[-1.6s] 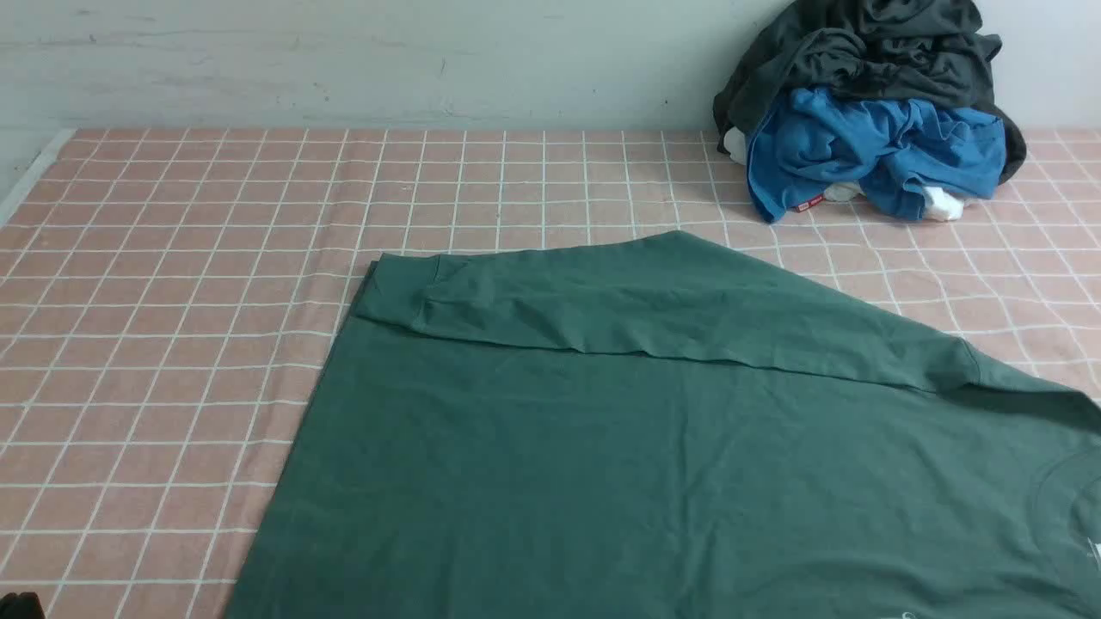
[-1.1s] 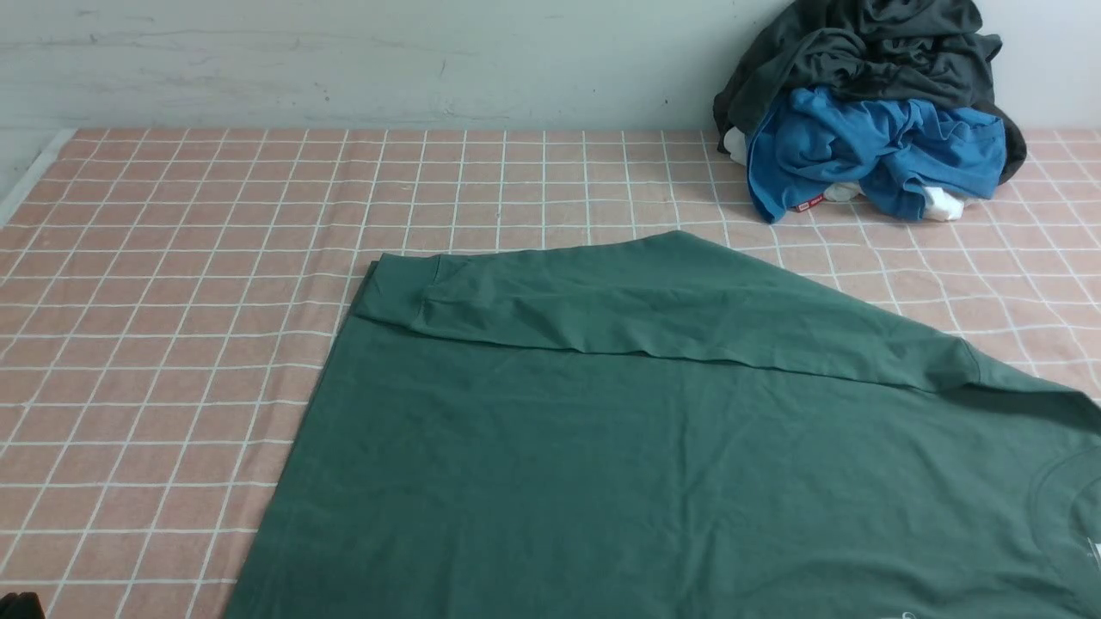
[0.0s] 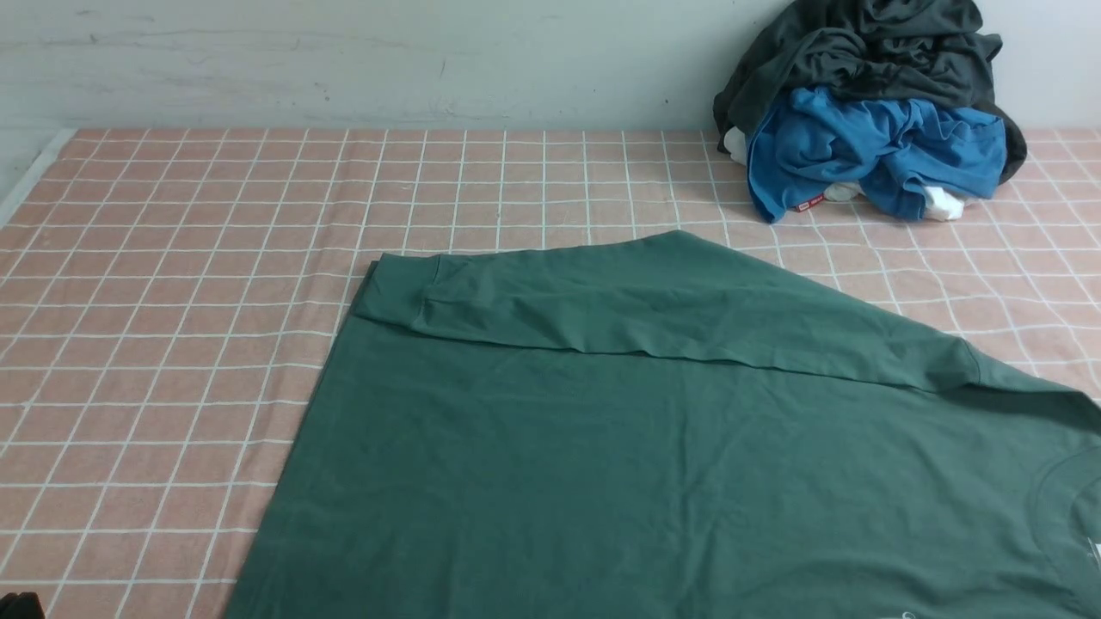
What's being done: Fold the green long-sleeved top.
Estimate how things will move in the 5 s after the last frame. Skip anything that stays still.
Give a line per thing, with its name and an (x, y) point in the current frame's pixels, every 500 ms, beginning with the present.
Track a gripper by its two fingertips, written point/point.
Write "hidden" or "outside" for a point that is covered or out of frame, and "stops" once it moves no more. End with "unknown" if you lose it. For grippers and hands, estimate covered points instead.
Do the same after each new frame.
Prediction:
robot's left gripper: (27, 616)/(27, 616) (27, 616)/(27, 616) (34, 617)/(34, 617) (122, 611)/(122, 611) (143, 594)/(143, 594) (44, 498)/(44, 498) (109, 525)/(109, 525) (240, 608)/outside (265, 617)/outside outside (296, 592)/(298, 594)
robot's right gripper: outside outside outside outside outside outside (1079, 368)/(1079, 368) (980, 592)/(980, 592) outside outside outside

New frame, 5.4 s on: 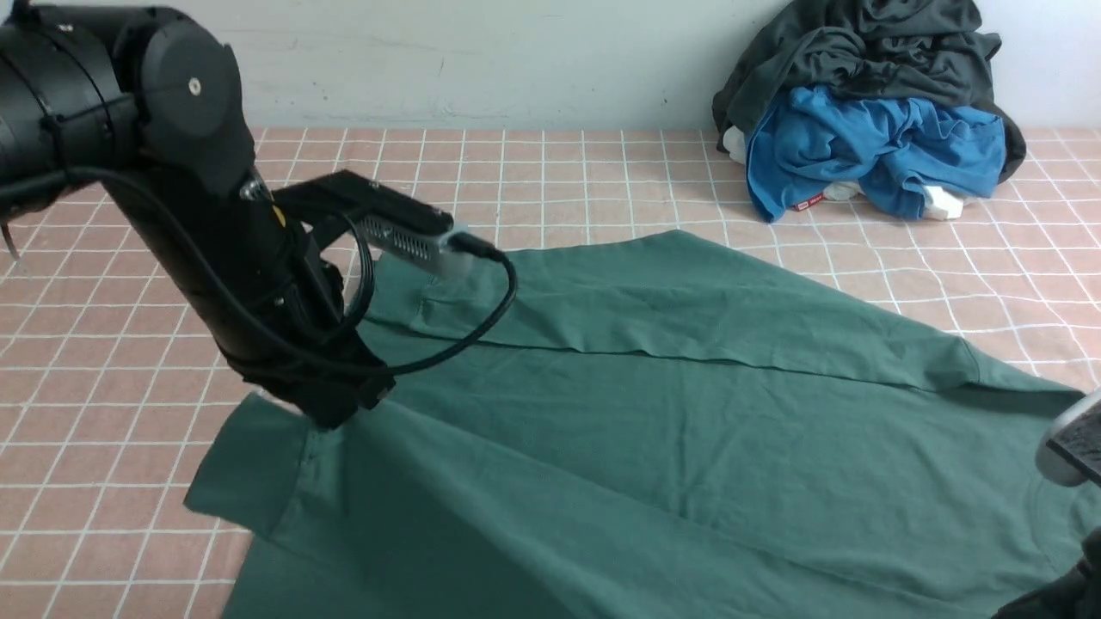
robot's left gripper: (330, 418)/(333, 420) (354, 328)/(356, 330) (348, 352)/(363, 363) (307, 306)/(364, 331) (357, 291)/(409, 304) (363, 275)/(413, 288) (371, 286)/(410, 298) (384, 290)/(388, 291) (382, 275)/(386, 276) (306, 356)/(311, 357) (257, 495)/(262, 496)
robot's right gripper: outside (1048, 597)/(1051, 596) (1047, 611)/(1052, 608) (1053, 555)/(1060, 551) (1047, 507)/(1054, 504) (1036, 525)/(1043, 522) (1038, 530)/(1045, 526) (1041, 536)/(1048, 532) (1049, 531)/(1056, 527) (1047, 534)/(1055, 530) (1058, 545)/(1066, 541)

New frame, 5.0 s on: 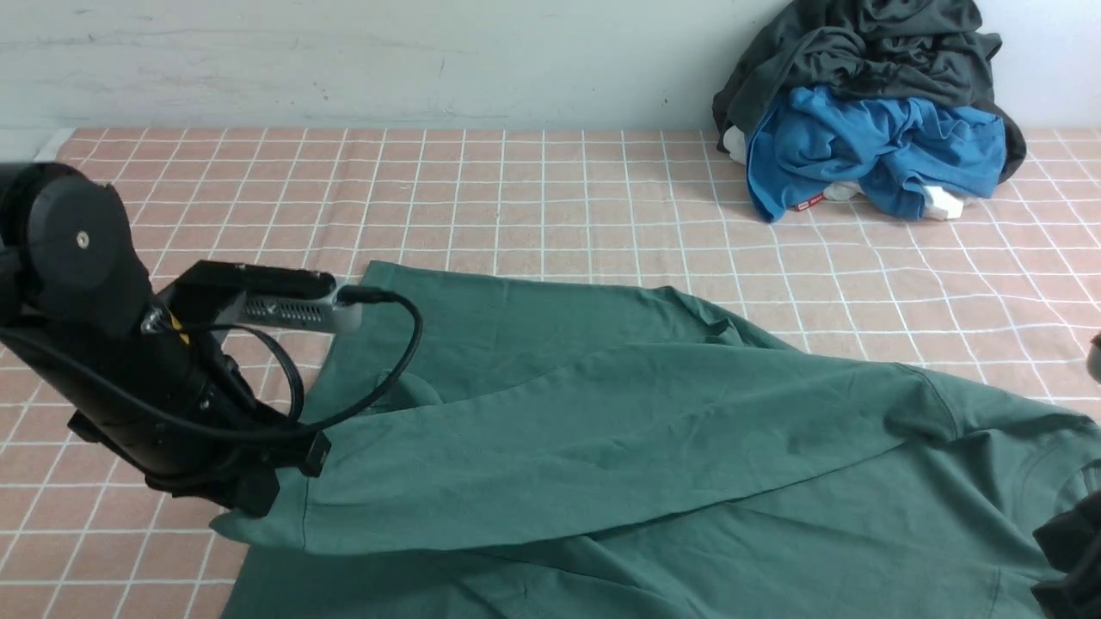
robot's left gripper: (257, 495)/(262, 496) (223, 553)/(281, 569) outside outside outside outside outside outside outside outside outside
robot's right gripper: (1058, 545)/(1066, 541) (1058, 612)/(1066, 606) outside outside outside outside outside outside outside outside outside

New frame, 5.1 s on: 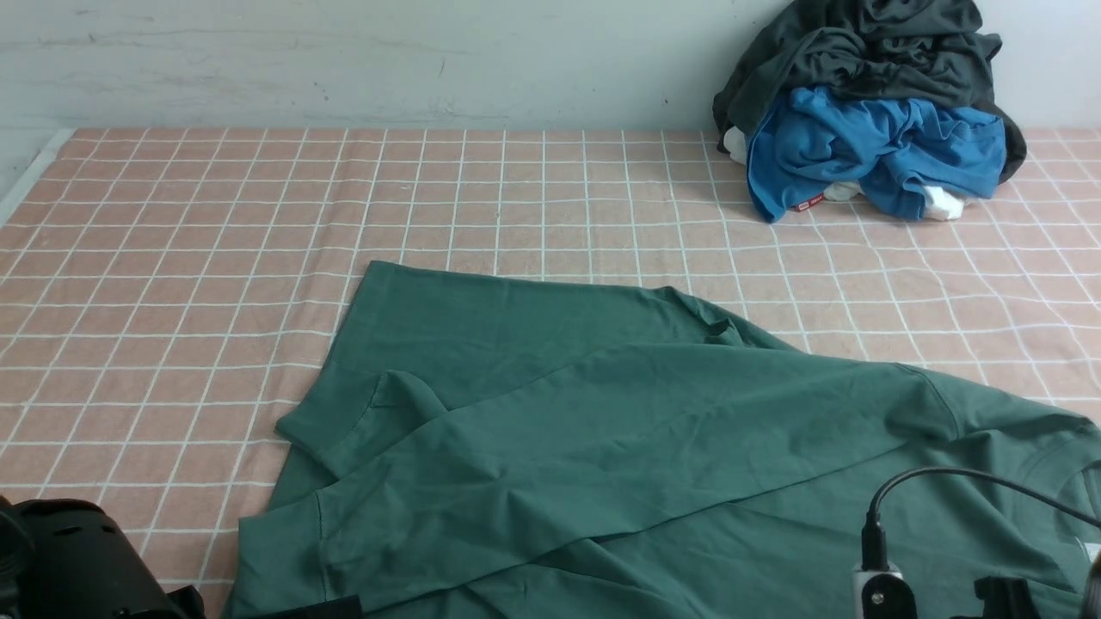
green long-sleeved top: (662, 483) (662, 483) (662, 483) (662, 483) (660, 471) (657, 456) (650, 421) (654, 404) (662, 389) stops
robot's left gripper: outside outside outside outside outside (280, 419)/(282, 422) (308, 298)/(310, 300) (332, 277)/(334, 278) (358, 243)/(360, 246) (323, 224)/(359, 251) (317, 282)/(324, 286)
robot's right gripper: outside outside outside outside outside (938, 452)/(939, 451) (871, 335)/(871, 334) (845, 303)/(845, 302) (849, 285)/(853, 281) (862, 257)/(904, 233) (650, 338)/(684, 319)

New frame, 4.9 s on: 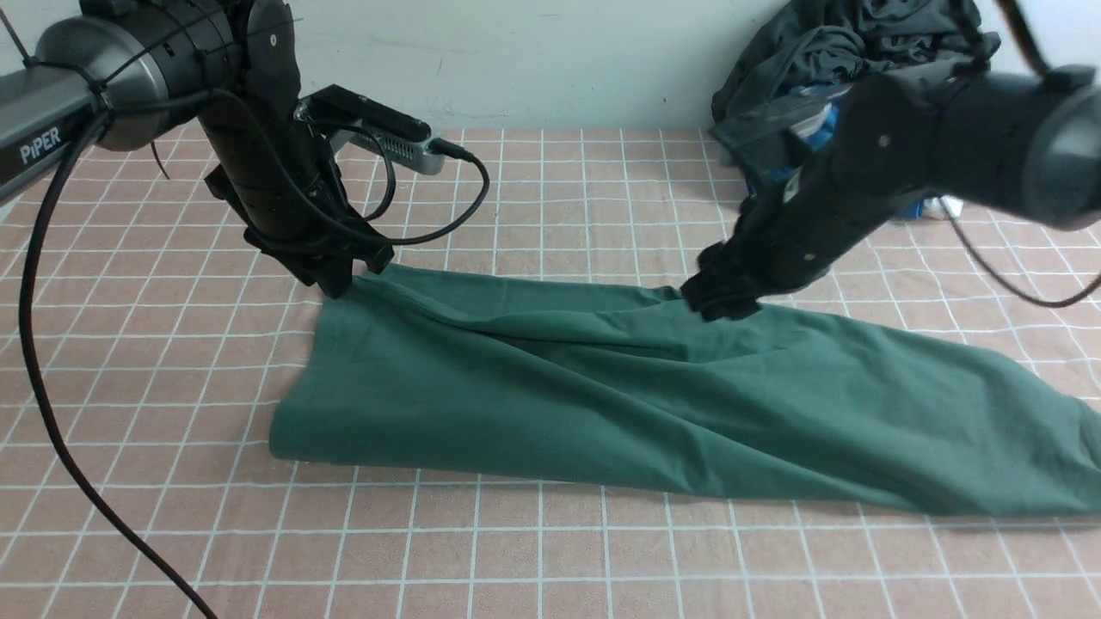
green long-sleeved top: (662, 397) (662, 397) (662, 397) (663, 398) (664, 399) (664, 399) (662, 395) (655, 377) (647, 358) (632, 366) (618, 385)
robot's left gripper: (316, 274)/(336, 285) (312, 298)/(312, 298) (354, 308)/(354, 308) (349, 466)/(349, 466) (347, 470)/(347, 470) (347, 470)/(347, 470) (347, 470)/(347, 470) (343, 424)/(343, 424) (263, 208)/(263, 208) (223, 209)/(223, 209) (216, 207)/(216, 207)
robot's right gripper: (712, 306)/(750, 288) (594, 352)/(607, 346) (750, 251)/(761, 251) (972, 257)/(987, 253) outside (1058, 483)/outside outside outside (773, 58)/(779, 55) (466, 277)/(474, 273) (484, 259)/(533, 217)

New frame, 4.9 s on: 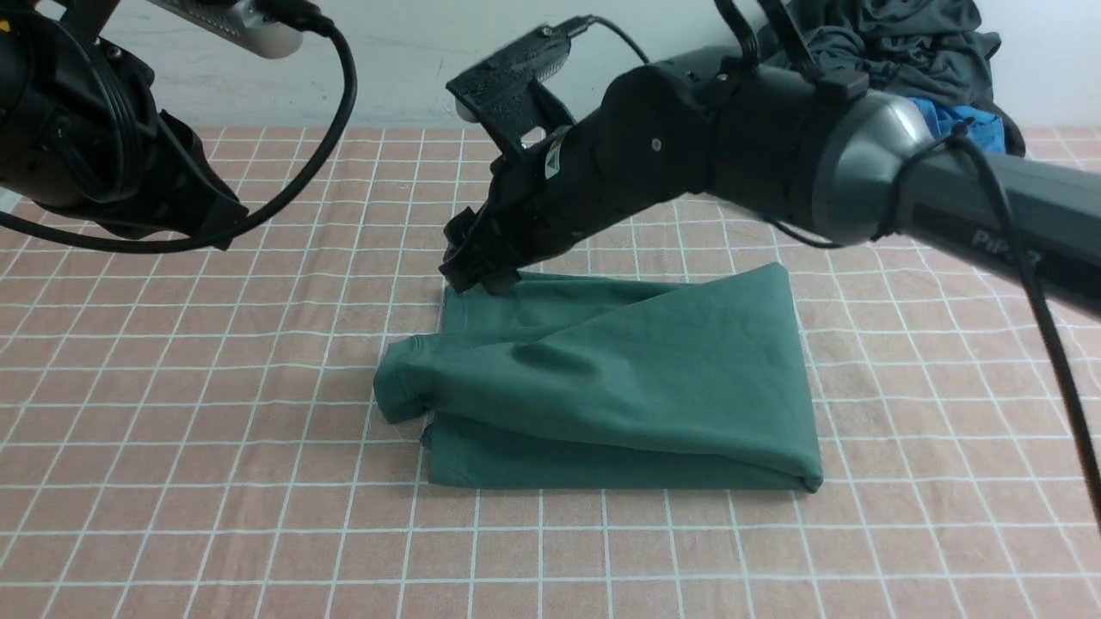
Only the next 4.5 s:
robot's left gripper: (218, 207)/(218, 207) (214, 206)/(214, 206) (190, 198)/(190, 198) outside outside outside stops
robot's right gripper: (460, 264)/(508, 227) (524, 398)/(569, 359) (523, 283)/(573, 235) (688, 148)/(760, 83) (953, 199)/(1030, 129) outside outside outside outside outside

